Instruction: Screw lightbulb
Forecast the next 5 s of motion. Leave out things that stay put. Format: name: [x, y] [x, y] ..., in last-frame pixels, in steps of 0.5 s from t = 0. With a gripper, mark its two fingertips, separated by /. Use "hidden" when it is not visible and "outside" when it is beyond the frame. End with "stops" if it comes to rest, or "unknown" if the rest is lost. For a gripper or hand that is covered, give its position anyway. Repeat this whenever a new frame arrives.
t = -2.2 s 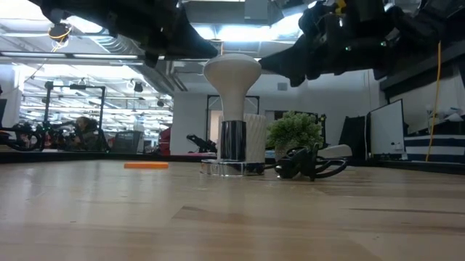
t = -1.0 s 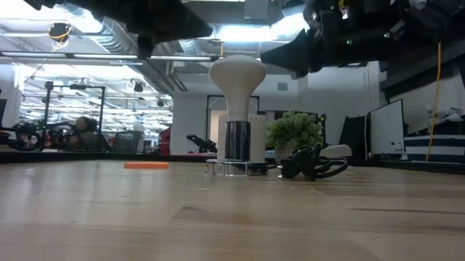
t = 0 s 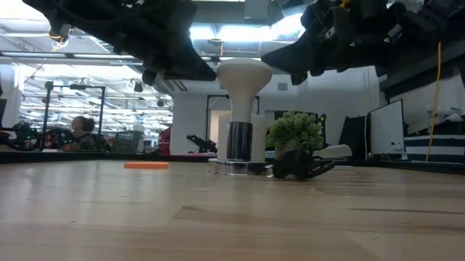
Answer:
robot's left gripper: [215, 75]/[215, 75] [213, 61]/[213, 61] [209, 44]/[209, 44] [215, 60]/[215, 60] [216, 66]/[216, 66] [216, 73]/[216, 73] [217, 39]/[217, 39] [221, 55]/[221, 55] [220, 69]/[220, 69] [216, 75]/[216, 75] [210, 39]/[210, 39]
robot's right gripper: [264, 59]/[264, 60] [262, 43]/[261, 43] [262, 63]/[262, 63] [262, 70]/[262, 71] [262, 69]/[262, 70] [264, 63]/[263, 63] [260, 51]/[260, 52] [262, 70]/[262, 70] [263, 70]/[263, 70] [263, 60]/[263, 60] [262, 59]/[262, 59]

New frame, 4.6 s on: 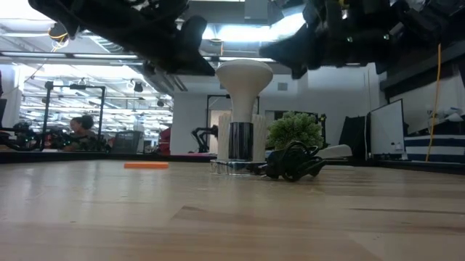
bundled black power cord: [294, 163] [294, 163] [294, 163] [292, 163] [281, 162] [270, 162] [258, 162] [246, 161] [240, 161] [240, 161] [230, 161]
robot's left gripper: [214, 71]/[214, 71] [214, 38]/[214, 38] [219, 64]/[219, 64] [215, 73]/[215, 73] [210, 80]/[210, 80] [200, 45]/[200, 45] [213, 50]/[213, 50] [215, 67]/[215, 67] [211, 77]/[211, 77] [212, 72]/[212, 72] [212, 73]/[212, 73]
robot's right gripper: [262, 53]/[262, 53] [263, 67]/[263, 67] [264, 78]/[264, 79] [265, 79]/[264, 80] [268, 72]/[268, 72] [268, 49]/[268, 49] [265, 69]/[265, 70] [264, 68]/[264, 68] [264, 56]/[264, 57] [264, 64]/[264, 64] [264, 71]/[264, 72]

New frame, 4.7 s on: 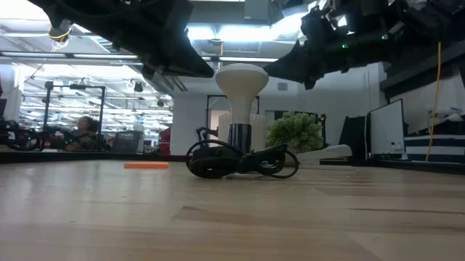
bundled black power cord: [240, 161] [223, 161] [206, 160] [199, 160] [199, 160] [194, 160] [187, 159] stops
robot's left gripper: [212, 72]/[212, 72] [213, 76]/[213, 76] [210, 81]/[210, 81] [213, 63]/[213, 63] [213, 62]/[213, 62] [211, 77]/[211, 77] [211, 80]/[211, 80] [213, 42]/[213, 42] [218, 65]/[218, 65] [216, 74]/[216, 74] [216, 75]/[216, 75]
robot's right gripper: [264, 70]/[264, 71] [264, 70]/[264, 71] [263, 60]/[263, 61] [263, 56]/[263, 56] [263, 72]/[263, 72] [262, 67]/[262, 67] [262, 55]/[262, 55] outside [275, 34]/[274, 34] [263, 60]/[263, 61] [262, 71]/[262, 72]

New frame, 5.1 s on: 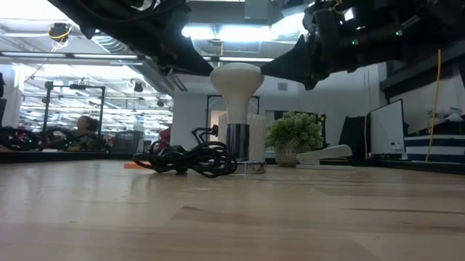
bundled black power cord: [187, 159] [187, 159] [187, 159] [187, 159] [187, 159] [188, 160] [191, 160] [194, 160] [199, 160] [203, 160] [207, 160]
robot's left gripper: [215, 74]/[215, 74] [215, 66]/[215, 66] [222, 40]/[222, 40] [221, 74]/[221, 74] [221, 72]/[221, 72] [222, 66]/[222, 66] [225, 51]/[225, 51] [223, 70]/[223, 70] [226, 75]/[226, 75] [230, 64]/[230, 64] [232, 49]/[232, 49]
robot's right gripper: [262, 72]/[262, 73] [264, 78]/[264, 79] [265, 49]/[265, 49] [265, 53]/[265, 53] [264, 71]/[264, 71] [265, 80]/[265, 80] [264, 70]/[265, 70] [266, 49]/[266, 49] [266, 72]/[266, 72] [270, 81]/[271, 81] [270, 82]/[271, 82]

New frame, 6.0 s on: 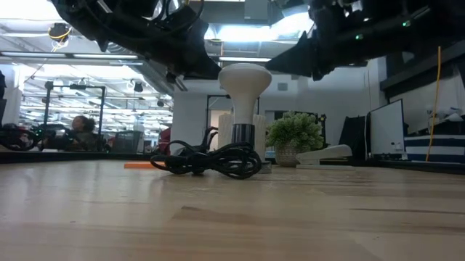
bundled black power cord: [207, 160] [207, 160] [218, 161] [222, 161] stops
robot's left gripper: [226, 75]/[226, 75] [226, 74]/[226, 74] [225, 75]/[225, 75] [225, 63]/[225, 63] [224, 51]/[224, 51] [220, 73]/[220, 73] [218, 82]/[218, 82] [220, 69]/[220, 69] [225, 44]/[225, 44] [227, 69]/[227, 69] [228, 73]/[228, 73]
robot's right gripper: [267, 65]/[267, 65] [266, 72]/[267, 72] [266, 74]/[267, 75] [266, 49]/[266, 49] [268, 34]/[267, 35] [270, 59]/[270, 59] [269, 75]/[269, 75] [272, 81]/[272, 81] [272, 71]/[273, 71] [271, 54]/[271, 54] [268, 71]/[269, 72]

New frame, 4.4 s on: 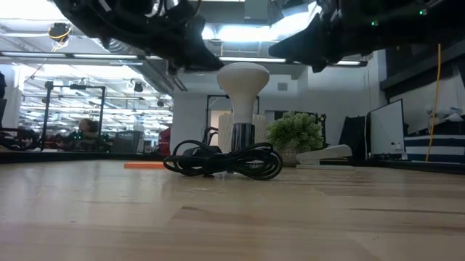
robot's left gripper: [224, 66]/[224, 66] [228, 72]/[228, 72] [230, 67]/[230, 67] [231, 63]/[231, 63] [234, 50]/[234, 50] [230, 56]/[230, 56] [220, 74]/[220, 74] [222, 77]/[222, 77] [223, 73]/[223, 73] [226, 66]/[226, 66] [225, 65]/[225, 65]
robot's right gripper: [271, 51]/[271, 51] [269, 69]/[270, 69] [270, 76]/[270, 77] [267, 75]/[267, 76] [267, 62]/[267, 63] [266, 51]/[266, 51] [267, 50]/[266, 50] [270, 54]/[270, 54] [272, 71]/[272, 71] [274, 77]/[274, 77] [273, 79]/[273, 80]

